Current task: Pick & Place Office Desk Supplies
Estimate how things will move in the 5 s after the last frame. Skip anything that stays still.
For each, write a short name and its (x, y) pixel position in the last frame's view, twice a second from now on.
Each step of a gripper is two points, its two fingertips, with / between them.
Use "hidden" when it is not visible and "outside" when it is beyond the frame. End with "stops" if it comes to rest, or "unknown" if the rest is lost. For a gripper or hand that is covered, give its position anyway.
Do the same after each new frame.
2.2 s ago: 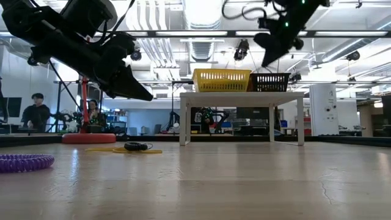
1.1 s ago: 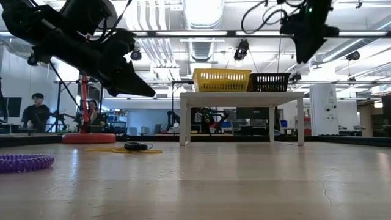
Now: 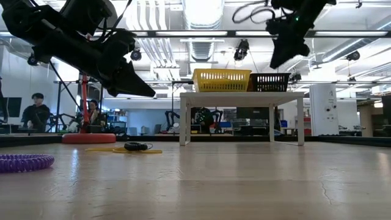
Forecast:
black hair tie: (137, 147) (137, 147) (137, 147) (137, 147) (150, 124) (182, 67) hidden hidden hidden hidden hidden
robot's left gripper: (155, 94)/(155, 94) (153, 98)/(153, 98) (128, 126)/(128, 126) (137, 149)/(137, 147) (151, 135)/(151, 134) (177, 70)/(176, 69) (213, 44)/(213, 44) (209, 69)/(210, 69) (207, 83)/(208, 83) (210, 61)/(213, 61) (196, 39)/(194, 36)
robot's right gripper: (271, 68)/(273, 69) (241, 42)/(241, 43) (232, 66)/(232, 70) (214, 82)/(215, 86) (254, 81)/(253, 84) (277, 106)/(276, 109) (270, 133)/(271, 134) (250, 145)/(251, 146) (254, 143)/(255, 143) (254, 142)/(255, 143) (251, 145)/(252, 144)

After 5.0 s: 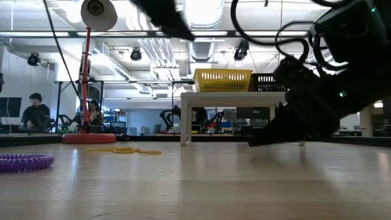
purple spiral hair tie: (23, 163) (23, 163) (23, 163) (26, 162) (67, 144) (158, 103) (226, 43) hidden hidden hidden hidden
robot's left gripper: (196, 39)/(194, 36) (86, 93)/(72, 86) (60, 130)/(32, 122) (55, 162)/(31, 162) (48, 165)/(45, 165) (155, 92)/(155, 91) (224, 36)/(224, 36) (221, 65)/(221, 65) (213, 77)/(215, 78) (207, 47)/(209, 47) (169, 75)/(167, 73)
robot's right gripper: (251, 145)/(252, 144) (226, 121)/(230, 120) (211, 105)/(216, 106) (211, 108)/(217, 108) (213, 114)/(218, 114) (232, 139)/(236, 138) (263, 144)/(267, 144) (263, 142)/(267, 142) (265, 144)/(269, 144) (264, 142)/(269, 142) (262, 141)/(268, 141)

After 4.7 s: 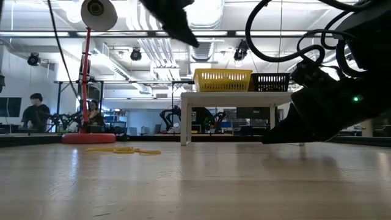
yellow rubber band: (126, 150) (126, 150) (126, 150) (126, 150) (126, 150) (142, 142) (177, 107) (219, 59) (221, 59) (236, 74) hidden
robot's left gripper: (198, 47)/(198, 45) (135, 109)/(132, 107) (110, 144)/(107, 144) (118, 136)/(116, 136) (123, 149)/(121, 149) (138, 149)/(138, 149) (197, 80)/(197, 80) (220, 47)/(220, 47) (223, 42)/(223, 42) (221, 48)/(222, 48) (207, 82)/(207, 81)
robot's right gripper: (263, 141)/(268, 140) (261, 141)/(267, 141) (255, 140)/(262, 140) (254, 140)/(261, 140) (254, 140)/(261, 140) (254, 141)/(261, 140) (250, 132)/(257, 132) (234, 61)/(242, 68) (208, 50)/(214, 60) (214, 71)/(214, 72) (244, 69)/(244, 69)

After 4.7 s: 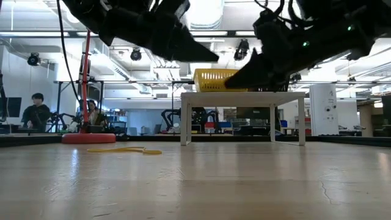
robot's left gripper: (218, 58)/(219, 57) (201, 91)/(202, 90) (193, 97)/(194, 94) (192, 95)/(192, 92) (152, 91)/(152, 90) (151, 87)/(152, 85) (152, 86)/(153, 84) (151, 88)/(152, 86) (152, 88)/(153, 86) (151, 87)/(151, 85) (129, 110)/(123, 109)
robot's right gripper: (224, 86)/(224, 86) (248, 40)/(248, 40) (256, 64)/(256, 64) (256, 70)/(259, 71) (259, 53)/(263, 55) (254, 60)/(257, 61) (249, 81)/(250, 82) (249, 77)/(249, 77) (261, 67)/(261, 67) (257, 63)/(261, 64) (250, 30)/(249, 34)

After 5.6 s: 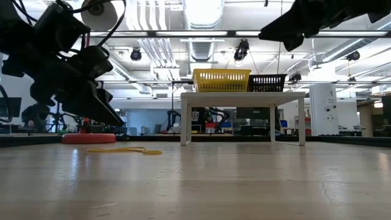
yellow rubber band: (125, 150) (133, 151) (147, 147) (196, 89) (213, 75) (227, 134) (226, 151) (230, 122) (236, 86) (242, 49) (267, 57)
robot's left gripper: (123, 125)/(117, 124) (128, 151)/(124, 152) (153, 144)/(153, 144) (211, 71)/(211, 71) (218, 60)/(218, 60) (219, 58)/(217, 59) (199, 62)/(198, 63) (187, 84)/(185, 85) (186, 84)/(185, 85) (183, 92)/(182, 93) (183, 91)/(182, 92)
robot's right gripper: (261, 32)/(259, 36) (269, 46)/(268, 49) (269, 59)/(267, 62) (254, 80)/(253, 85) (206, 59)/(206, 68) (207, 76)/(207, 77) (244, 95)/(244, 95) (223, 135)/(223, 135) (226, 150)/(226, 150) (239, 52)/(239, 52) (267, 46)/(267, 46)

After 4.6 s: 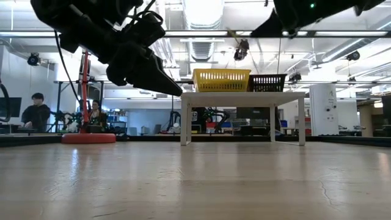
yellow rubber band: (243, 42) (273, 61) (263, 60) (260, 76) hidden hidden hidden hidden hidden hidden hidden
robot's left gripper: (182, 92)/(181, 93) (183, 91)/(182, 92) (184, 89)/(184, 89) (184, 89)/(184, 89) (184, 89)/(184, 89) (184, 89)/(184, 89) (186, 86)/(187, 85) (188, 83)/(190, 81) (142, 67)/(142, 66) (113, 62)/(112, 61) (105, 87)/(105, 87)
robot's right gripper: (247, 40)/(247, 40) (267, 52)/(267, 52) (255, 48)/(255, 48) (258, 70)/(258, 70) (265, 58)/(269, 59) (267, 30)/(267, 35) (295, 28)/(294, 29) (309, 39)/(309, 39) (313, 49)/(313, 49) (313, 52)/(313, 52) (313, 52)/(313, 52)

